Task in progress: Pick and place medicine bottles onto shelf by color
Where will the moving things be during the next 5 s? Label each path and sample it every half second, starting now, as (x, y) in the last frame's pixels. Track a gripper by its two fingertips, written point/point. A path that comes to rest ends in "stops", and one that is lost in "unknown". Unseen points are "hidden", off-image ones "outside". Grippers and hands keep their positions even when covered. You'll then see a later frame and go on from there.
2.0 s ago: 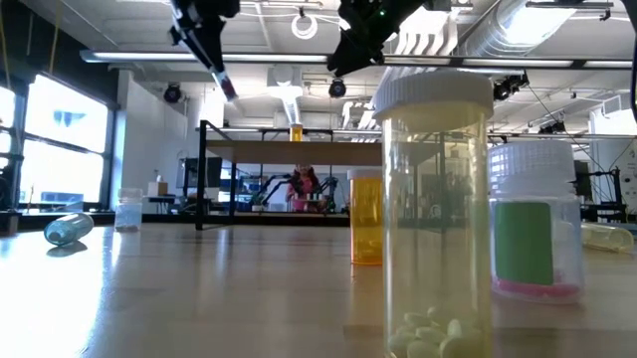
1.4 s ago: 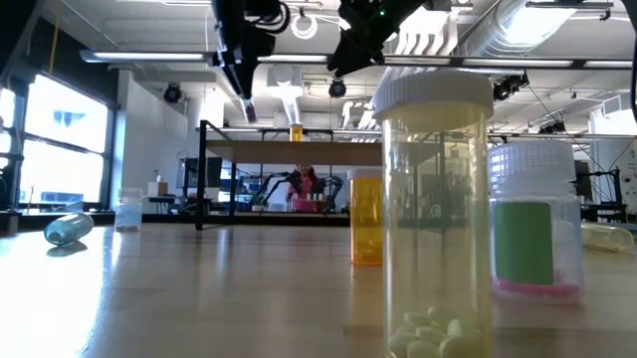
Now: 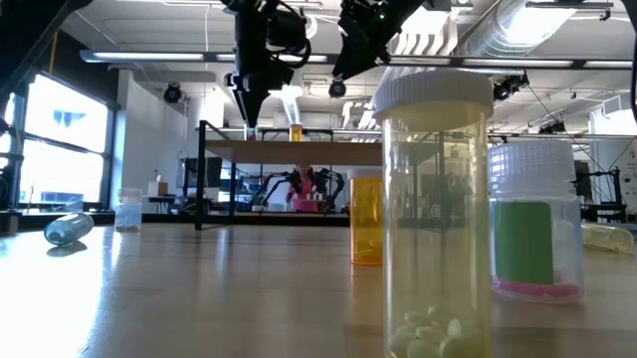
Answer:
robot's left gripper: (246, 125)/(249, 127) (245, 125)/(248, 127) (247, 125)/(251, 128) (252, 117)/(257, 119) (257, 92)/(262, 92) (269, 83)/(274, 81) (258, 80)/(263, 77) (262, 91)/(267, 87) (269, 89)/(273, 83) stops
robot's right gripper: (333, 75)/(341, 79) (333, 76)/(342, 79) (334, 76)/(342, 79) (334, 76)/(342, 79) (343, 84)/(349, 89) (371, 96)/(374, 102) (405, 101)/(409, 108) (458, 103)/(465, 111) (506, 131)/(515, 137) (532, 146)/(544, 152) (540, 167)/(552, 168)

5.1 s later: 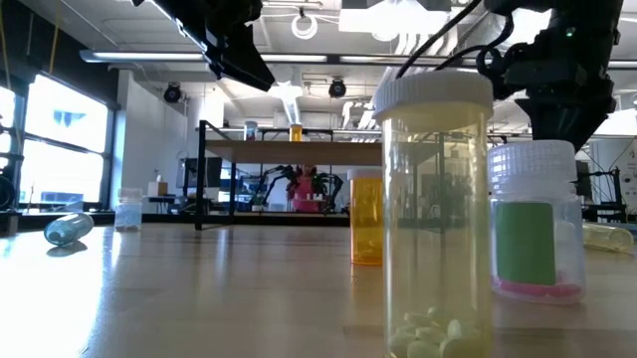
small pale yellow bottle: hidden hidden hidden hidden hidden hidden hidden (370, 71) (351, 107) (349, 115) (347, 122)
robot's left gripper: (269, 89)/(273, 83) (269, 89)/(273, 83) (269, 89)/(273, 83) (268, 90)/(271, 86) (266, 115)/(269, 109) (259, 141)/(262, 134) (255, 146)/(258, 139) stops
robot's right gripper: (541, 173)/(553, 174) (548, 198)/(562, 194) (559, 205)/(567, 202) (522, 175)/(528, 175) (421, 114)/(426, 118) (375, 59)/(380, 64) (383, 34)/(389, 38) (374, 66)/(379, 68) (352, 101)/(355, 102) (348, 87)/(352, 88) (349, 102)/(353, 104)

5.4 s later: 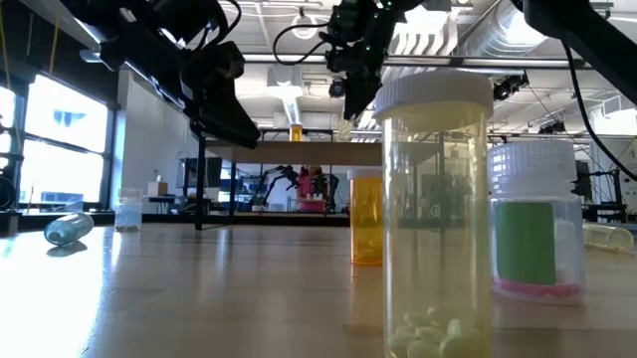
robot's left gripper: (255, 146)/(258, 138) (255, 146)/(258, 139) (255, 147)/(258, 139) (254, 148)/(256, 141) (254, 148)/(256, 141) (254, 148)/(256, 141) (254, 148)/(256, 141) (254, 148)/(256, 141) (254, 148)/(256, 141) (251, 151)/(253, 144) (233, 155)/(236, 148)
robot's right gripper: (347, 120)/(350, 121) (348, 128)/(350, 129) (349, 129)/(352, 130) (349, 133)/(352, 133) (347, 133)/(350, 133) (347, 133)/(350, 133) (347, 133)/(350, 133) (345, 134)/(351, 134) (346, 134)/(352, 134) (349, 118)/(355, 119) (365, 102)/(369, 106)

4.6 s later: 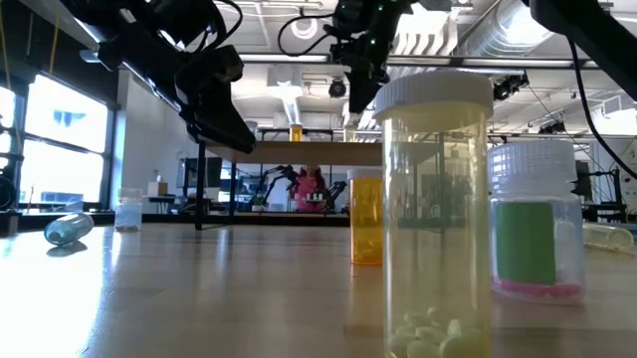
robot's left gripper: (251, 151)/(253, 144) (229, 155)/(231, 146) (192, 164)/(192, 157) (153, 173)/(151, 167) (135, 173)/(131, 170) (145, 164)/(143, 163) (119, 152)/(124, 151) (102, 162)/(110, 161) (100, 170)/(121, 171) (96, 187)/(121, 195) (96, 201)/(123, 212)
robot's right gripper: (351, 112)/(357, 114) (369, 101)/(373, 105) (362, 84)/(363, 94) (359, 74)/(359, 84) (370, 96)/(372, 96) (428, 153)/(424, 146) (462, 166)/(467, 161) (435, 149)/(442, 149) (429, 146)/(435, 146) stops

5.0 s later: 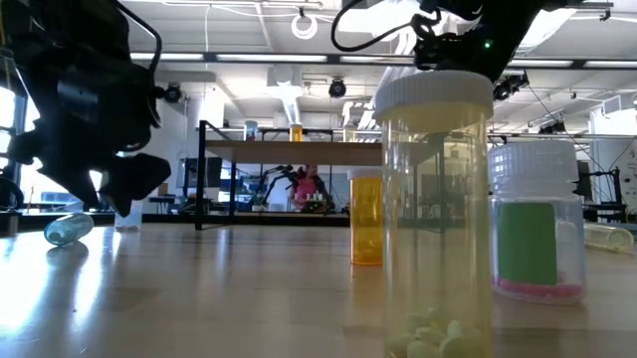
clear bottle with white cap: (128, 210) (128, 210) (128, 210) (127, 209) (123, 208) (138, 178) (191, 120) (244, 74) (264, 89) (281, 101) (289, 104)
robot's left gripper: (96, 201)/(123, 212) (102, 212)/(130, 223) (114, 216)/(141, 227) (118, 217)/(138, 226) (119, 218)/(134, 227) (138, 194)/(148, 198) (211, 138)/(212, 134) (265, 96)/(266, 87) (287, 116)/(286, 112) (303, 125)/(303, 122) (310, 125)/(313, 121)
robot's right gripper: (430, 147)/(435, 146) (430, 147)/(435, 146) (431, 147)/(436, 147) (431, 147)/(436, 147) (431, 147)/(437, 147) (422, 142)/(428, 144) (368, 86)/(369, 96) (339, 22)/(338, 38) (311, 47)/(307, 62) (287, 59)/(282, 72) (286, 72)/(281, 87)

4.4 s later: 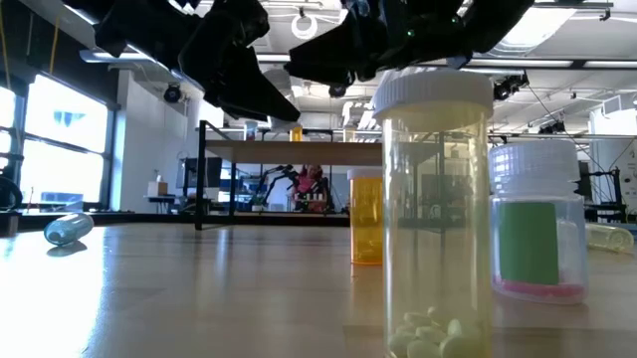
clear bottle with white cap: (280, 100) (287, 103) (295, 106) (298, 115) (318, 127) (357, 84) (402, 84) hidden hidden hidden hidden
robot's left gripper: (298, 123)/(298, 120) (310, 124)/(312, 121) (311, 126)/(314, 123) (310, 129)/(314, 123) (300, 129)/(304, 122) (285, 116)/(288, 109) stops
robot's right gripper: (291, 57)/(285, 70) (286, 72)/(281, 86) (284, 81)/(282, 91) (287, 92)/(285, 99) (305, 108)/(305, 113) (345, 57)/(346, 59) (396, 67)/(401, 69) (388, 96)/(395, 99) (392, 111)/(399, 113) (391, 120)/(398, 122) (391, 122)/(399, 123)

